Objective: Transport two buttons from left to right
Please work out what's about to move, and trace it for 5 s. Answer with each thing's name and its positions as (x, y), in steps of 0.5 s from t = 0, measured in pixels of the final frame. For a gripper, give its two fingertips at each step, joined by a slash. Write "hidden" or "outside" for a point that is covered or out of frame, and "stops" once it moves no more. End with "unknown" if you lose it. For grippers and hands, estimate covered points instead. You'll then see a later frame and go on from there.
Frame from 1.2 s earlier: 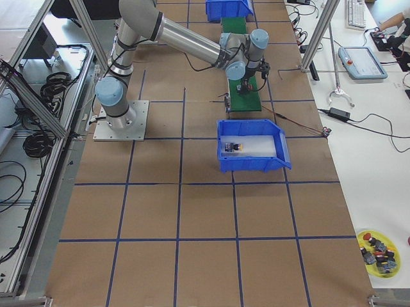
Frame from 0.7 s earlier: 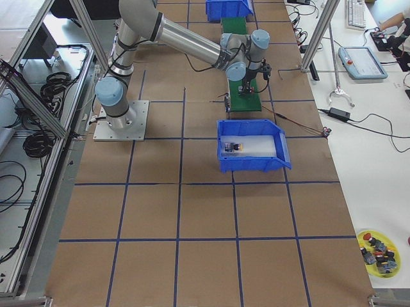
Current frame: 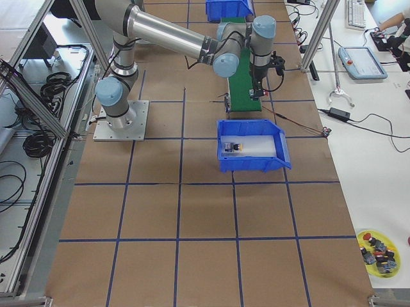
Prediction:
red push button: (257, 93) (259, 110) (262, 126) (265, 143) (263, 144) stops
robot's right gripper: (255, 94)/(256, 100) (259, 121)/(261, 128) (262, 140)/(264, 147) (261, 141)/(263, 149) (257, 143)/(259, 151) (257, 141)/(260, 151) (260, 132)/(265, 148) (264, 108)/(270, 123) (257, 64)/(260, 78) (236, 36)/(237, 48) (222, 33)/(223, 45)

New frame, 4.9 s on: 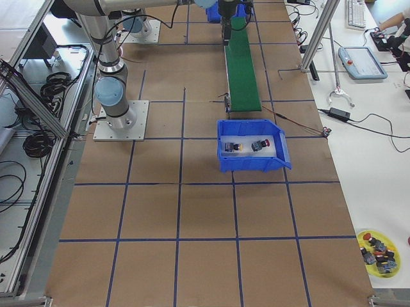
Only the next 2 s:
robot's right gripper: (224, 33)/(225, 45) (213, 38)/(214, 51) stops

